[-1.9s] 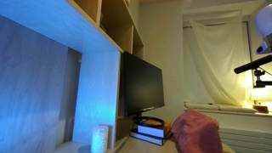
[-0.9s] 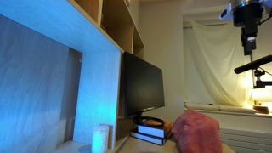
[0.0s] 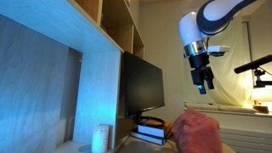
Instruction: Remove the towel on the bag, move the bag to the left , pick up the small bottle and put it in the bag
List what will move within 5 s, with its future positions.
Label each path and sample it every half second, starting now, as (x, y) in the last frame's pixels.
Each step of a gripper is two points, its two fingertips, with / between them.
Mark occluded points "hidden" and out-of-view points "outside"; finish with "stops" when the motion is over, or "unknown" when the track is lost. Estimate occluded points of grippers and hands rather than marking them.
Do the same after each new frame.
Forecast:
pink towel: (197, 133) (197, 133) (197, 133) (197, 133) (197, 133) (197, 134) (197, 134) (197, 135) (196, 136) (195, 134) (192, 125)
gripper: (211, 89)/(203, 94) (210, 92)/(202, 97) (210, 102)/(201, 108) (207, 113)/(195, 120) (204, 112)/(191, 118) (219, 110)/(206, 119) (217, 118)/(202, 125) (206, 128)/(190, 133) (199, 132)/(182, 134) (194, 132)/(184, 134) (190, 129)/(188, 129)

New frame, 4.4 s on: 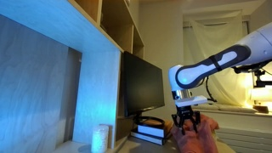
pink towel: (196, 136) (192, 126) (189, 117) (188, 107) (185, 103) (180, 100) (176, 94) (172, 86) (161, 82) (152, 84) (154, 84)
gripper: (196, 132)/(184, 134) (190, 131)/(188, 131) (186, 117)/(185, 117) (183, 88)/(181, 88) (179, 72)/(178, 71) (179, 72)/(178, 72) (178, 72)/(177, 72) (170, 56)/(169, 55) (163, 44)/(162, 43) (160, 45)/(159, 45) (160, 46)/(159, 45)

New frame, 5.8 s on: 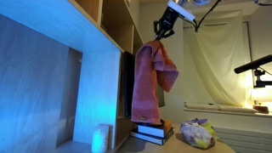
pink towel: (151, 82) (149, 80) (150, 76) (151, 77) (153, 94) (159, 134) (161, 138) stops
gripper: (156, 43)/(155, 42) (154, 44)/(153, 44) (153, 42)/(152, 42) (153, 43)/(152, 42) (153, 45)/(152, 45) (157, 47)/(149, 42) (164, 51)/(151, 46) (177, 64)/(164, 63) (188, 78)/(176, 81) (188, 79)/(176, 82) (190, 82)/(179, 86)

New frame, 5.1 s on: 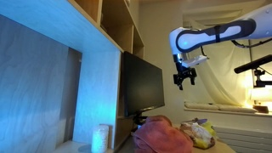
gripper: (192, 85)/(182, 90) (200, 102)/(192, 109) (200, 111)/(197, 118) (204, 116)/(206, 122) (209, 117)/(211, 122) (207, 120)/(210, 125) (196, 126)/(203, 132) (190, 127)/(192, 134) (191, 125)/(191, 133) (189, 120)/(189, 127) (192, 117)/(192, 123)

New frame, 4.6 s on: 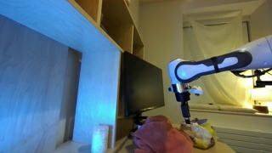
pink towel: (161, 138) (161, 138) (161, 138) (161, 138) (161, 138) (161, 138) (161, 138) (161, 138) (161, 138) (160, 138) (154, 139)
yellow and white plastic bag: (198, 134) (198, 134) (198, 134) (198, 135) (197, 134) (195, 134) (195, 134) (197, 135) (197, 135) (196, 136) (190, 138)
gripper: (188, 117)/(188, 123) (193, 120)/(193, 125) (196, 132)/(199, 139) (197, 133)/(198, 138) (193, 131)/(193, 133) (186, 130)/(187, 133) (188, 131)/(190, 133) (193, 132)/(195, 134) (193, 133)/(195, 134) (190, 136)/(193, 137) (183, 140)/(186, 142)

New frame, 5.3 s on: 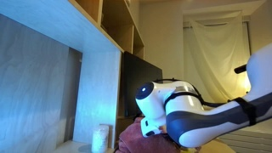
pink towel: (147, 140) (144, 140) (144, 140) (144, 140) (144, 140) (144, 140) (144, 140) (144, 140) (143, 141) (141, 142) (139, 143)
yellow and white plastic bag: (184, 140) (181, 140) (181, 140) hidden hidden (181, 141) (182, 141) (182, 141) (183, 144) (183, 148) (183, 151)
gripper: (176, 144)/(179, 145) (172, 144)/(176, 146) (173, 145)/(176, 147) (172, 146)/(176, 148) (171, 147)/(175, 148) (171, 147)/(175, 149) (174, 149)/(177, 150) (174, 149)/(178, 150) (176, 151)/(180, 151) outside outside

